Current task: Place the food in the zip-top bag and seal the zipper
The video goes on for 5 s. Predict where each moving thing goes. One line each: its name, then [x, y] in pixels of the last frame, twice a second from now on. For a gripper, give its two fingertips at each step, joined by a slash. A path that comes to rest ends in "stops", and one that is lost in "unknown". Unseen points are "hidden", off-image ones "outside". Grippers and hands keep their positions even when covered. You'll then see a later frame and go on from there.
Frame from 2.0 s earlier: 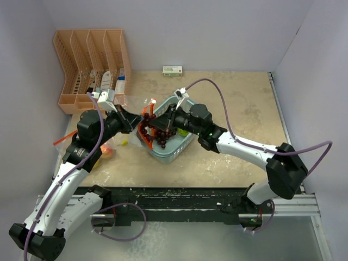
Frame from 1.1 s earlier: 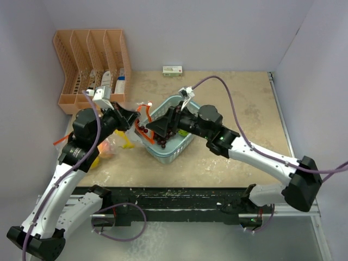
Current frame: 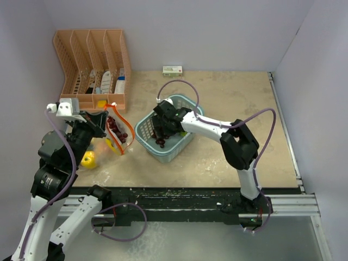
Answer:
clear zip-top bag with orange zipper: [115, 133] [115, 135] [116, 135] [117, 134] [118, 132] [113, 131] [117, 126] [123, 126] [131, 142] [128, 135] [123, 132]
dark red grape bunch: [117, 130] [117, 133] [119, 132] [119, 131] [120, 131] hidden hidden hidden [126, 150] [122, 142] [117, 140]
dark red grape bunch: [162, 136] [164, 136] [158, 119] [144, 121] [131, 123] [125, 132] [126, 128] [128, 128] [125, 143] [126, 135] [125, 133]
bumpy green fruit: [182, 129] [182, 126] [183, 126] [184, 126] [184, 126] [186, 123] hidden hidden hidden hidden hidden
yellow banana: [113, 146] [114, 148] [114, 146] [117, 145] [119, 143] [108, 139] hidden hidden [134, 161] [131, 153] [127, 149]
light blue plastic basket: [169, 127] [169, 125] [169, 125] [170, 125] [171, 125] [172, 125] [172, 125] [172, 125] [173, 125] [174, 124] [175, 123]
robot's left gripper: [107, 110]/[107, 110] [107, 111]/[107, 111] [112, 109]/[112, 109] [120, 109]/[120, 109] [124, 108]/[124, 108] [125, 109]/[125, 109] [129, 113]/[129, 113] [126, 116]/[126, 116] [124, 111]/[124, 111] [119, 104]/[119, 104] [113, 105]/[113, 105]
robot's right gripper: [161, 135]/[178, 129] [170, 134]/[170, 134] [167, 113]/[167, 113] [155, 103]/[155, 102] [134, 120]/[134, 119] [123, 134]/[124, 134] [123, 120]/[123, 119] [124, 117]/[136, 112] [136, 115]/[150, 109] [137, 126]/[149, 121] [140, 123]/[141, 123]

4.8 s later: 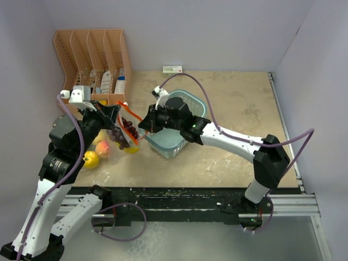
clear zip-top bag with orange zipper: [125, 130] [120, 135] [114, 140] [123, 135] [117, 138] [125, 136] [125, 136] [125, 135] [128, 135] [127, 135] [125, 135]
dark red grape bunch: [119, 138] [113, 146] [107, 154] [119, 145] [109, 149] [121, 145] stops
dark red grape bunch: [127, 130] [120, 137] [113, 143] [124, 135] [118, 138] [126, 136] [126, 137] [126, 137] [130, 137] [127, 139] [124, 139]
bumpy green fruit: hidden hidden hidden [192, 122] [192, 122] [192, 122] [185, 107] [160, 108] [134, 118] [129, 129] [130, 132]
yellow banana: [129, 148] [124, 151] [120, 154] [133, 149] [125, 154] [135, 151] [134, 152] [132, 152] [135, 151] [132, 152] [132, 151]
light blue plastic basket: [175, 123] [176, 122] [178, 121] [178, 121] [178, 121] [180, 121] [181, 121] stops
robot's left gripper: [119, 104]/[119, 104] [99, 112]/[99, 112] [103, 119]/[103, 119] [111, 116]/[111, 116] [110, 115]/[110, 115] [111, 116]/[111, 116] [111, 116]/[111, 116] [116, 115]/[116, 115] [118, 114]/[118, 114] [120, 114]/[120, 114] [124, 118]/[124, 118]
robot's right gripper: [139, 125]/[140, 125] [136, 104]/[136, 103] [149, 121]/[160, 116] [169, 112]/[188, 109] [181, 120]/[199, 116] [187, 127]/[199, 124] [182, 116]/[195, 114] [161, 110]/[173, 104] [130, 128]/[137, 119] [127, 139]/[136, 133] [126, 137]/[141, 128]

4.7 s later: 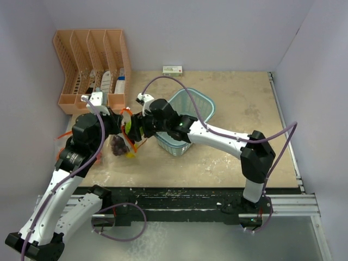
clear zip-top bag with orange zipper: [125, 135] [125, 135] [126, 135] [133, 139] [141, 143] [142, 143] [141, 143] [140, 144] [138, 146] [138, 146] [142, 148]
dark red grape bunch: [119, 146] [119, 146] [119, 146] [130, 150] [141, 154] [144, 154] [144, 153] [144, 153] [144, 152] [144, 152] [141, 153]
dark red grape bunch: [123, 140] [124, 138] [126, 135] [135, 140] [145, 145] [146, 145] [146, 144] [146, 143] [147, 143] [147, 142] [144, 145]
bumpy green fruit: [130, 129] [130, 135] [129, 140] [133, 141] [138, 142] [138, 143] [137, 143] [136, 143] [136, 143] [136, 144] [141, 146]
yellow banana: [130, 152] [133, 151] [135, 151] [143, 153] [151, 155] [152, 156] [151, 155] [150, 155] [150, 156] [150, 156] [154, 157]
robot's left gripper: [122, 115]/[122, 115] [123, 117]/[123, 117] [117, 114]/[117, 114] [117, 118]/[117, 118] [126, 128]/[126, 128] [133, 127]/[137, 126] [117, 125]/[134, 123] [81, 124]/[103, 120] [71, 126]/[94, 121] [74, 127]/[96, 123] [74, 127]/[97, 123]
robot's right gripper: [128, 137]/[139, 130] [130, 135]/[144, 125] [134, 138]/[148, 130] [141, 130]/[142, 130] [139, 138]/[140, 137] [137, 143]/[150, 130] [142, 128]/[159, 120] [123, 113]/[141, 107] [121, 124]/[140, 119] [119, 124]/[138, 119] [133, 133]/[134, 132]

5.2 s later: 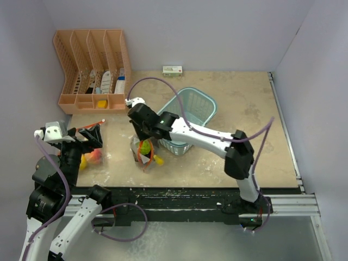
clear zip-top bag with orange zipper: [144, 150] [152, 145] [162, 151] [162, 154] [163, 158] [164, 159] [166, 159] [166, 159] [165, 160] [159, 158] [158, 159]
dark red grape bunch: [139, 154] [145, 155] [152, 162] [154, 164] [154, 168] [155, 169] [158, 169] [158, 170] [155, 172] [149, 170] [148, 171]
dark red grape bunch: [142, 147] [141, 145] [144, 148] [146, 152] [146, 157] [146, 158] [149, 158] [149, 159] [148, 161] [142, 162] [142, 163]
bumpy green fruit: [144, 147] [152, 151] [162, 158] [166, 161] [168, 163] [170, 164] [172, 164] [173, 164] [172, 168] [167, 164] [167, 163]
yellow banana: [156, 158] [164, 152] [174, 154] [177, 154] [179, 155] [181, 155] [183, 155] [183, 154] [182, 159] [173, 154] [172, 153]
robot's left gripper: [76, 126]/[98, 124] [95, 121]/[109, 124] [118, 123]/[132, 137] [133, 123]/[142, 146] [143, 128]/[146, 147] [147, 138]/[147, 138] [151, 136]/[151, 137] [151, 140]/[151, 144] [153, 141]/[153, 141] stops
robot's right gripper: [140, 134]/[140, 133] [139, 127]/[140, 127] [150, 131]/[150, 130] [151, 137]/[151, 137] [151, 139]/[151, 138] [151, 140]/[151, 140] [154, 141]/[154, 141] [154, 141]/[154, 140] [155, 141]/[156, 130] [156, 143]/[159, 123] [140, 139]/[141, 127]

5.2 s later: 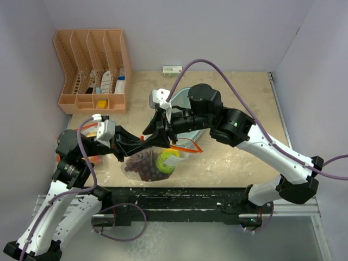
clear zip-top bag with orange zipper: [158, 159] [158, 161] [157, 161] [157, 161] [157, 159] [161, 157] [180, 159] [177, 159] [180, 159] [175, 160] [174, 157]
dark red grape bunch: [148, 171] [148, 175] [147, 173] [147, 173] [147, 170] [150, 168] [172, 167] [167, 168] [171, 168] [165, 170] [164, 166]
dark red grape bunch: [141, 164] [141, 167] [141, 165] [141, 165] [140, 163] [145, 160] [167, 159] [162, 159] [166, 159] [159, 162] [158, 158]
bumpy green fruit: [166, 163] [167, 166] [166, 166] [166, 165] [166, 164] [170, 163] [187, 166] [182, 168] [186, 168] [181, 168] [181, 164]
yellow banana: [171, 153] [171, 155] [171, 155] [170, 154] [170, 152] [175, 152] [196, 157] [191, 159] [196, 159] [190, 158] [189, 154]
robot's left gripper: [152, 143]/[152, 143] [152, 144]/[152, 144] [152, 143]/[152, 143] [152, 144]/[152, 144] [150, 139]/[150, 139] [146, 136]/[146, 136] [144, 131]/[144, 131] [145, 133]/[150, 150] [155, 127]/[158, 143] [161, 128]/[161, 143] [166, 140]/[166, 140]
robot's right gripper: [143, 142]/[143, 133] [149, 143]/[148, 133] [144, 144]/[143, 137] [143, 142]/[143, 142] [155, 138]/[155, 137] [164, 138]/[164, 138] [170, 146]/[170, 145] [172, 145]/[172, 144] stops

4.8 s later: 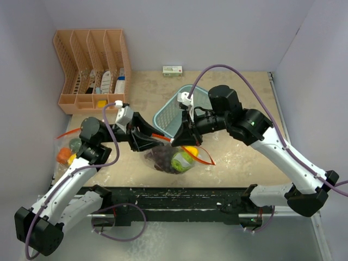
clear zip-top bag with orange zipper: [176, 156] [171, 159] [171, 157] [169, 152] [192, 165] [181, 164] [185, 162] [184, 162] [182, 161] [169, 160] [174, 160]
dark red grape bunch: [165, 164] [162, 171] [162, 169] [156, 161] [185, 174] [171, 172] [174, 172] [174, 171] [173, 171] [159, 171] [166, 170]
dark red grape bunch: [160, 156] [154, 163] [155, 160] [151, 151] [181, 165] [166, 164] [170, 163] [169, 161] [167, 161] [155, 163] [159, 162]
bumpy green fruit: [182, 162] [178, 168] [179, 167] [173, 162] [198, 172] [189, 170] [191, 170] [190, 169] [189, 167] [180, 163] [185, 166]
yellow banana: [190, 152] [187, 158] [189, 159] [181, 154] [208, 166] [197, 162] [201, 162] [200, 160] [198, 157] [182, 152] [192, 154]
robot's left gripper: [164, 135]/[163, 143] [164, 141]/[164, 141] [157, 133]/[157, 133] [160, 130]/[160, 130] [156, 127]/[156, 127] [161, 134]/[161, 149] [167, 127]/[165, 150] [173, 129]/[170, 145] [176, 144]/[176, 144] [172, 145]/[172, 145] [171, 145]/[171, 145]
robot's right gripper: [172, 143]/[172, 142] [172, 139]/[173, 138] [184, 140]/[184, 139] [185, 144]/[185, 143] [189, 154]/[189, 153] [189, 152]/[190, 152] [187, 148]/[188, 147] [184, 146]/[184, 146] [184, 144]/[184, 144] [185, 147]/[186, 136] [178, 145]/[178, 139]

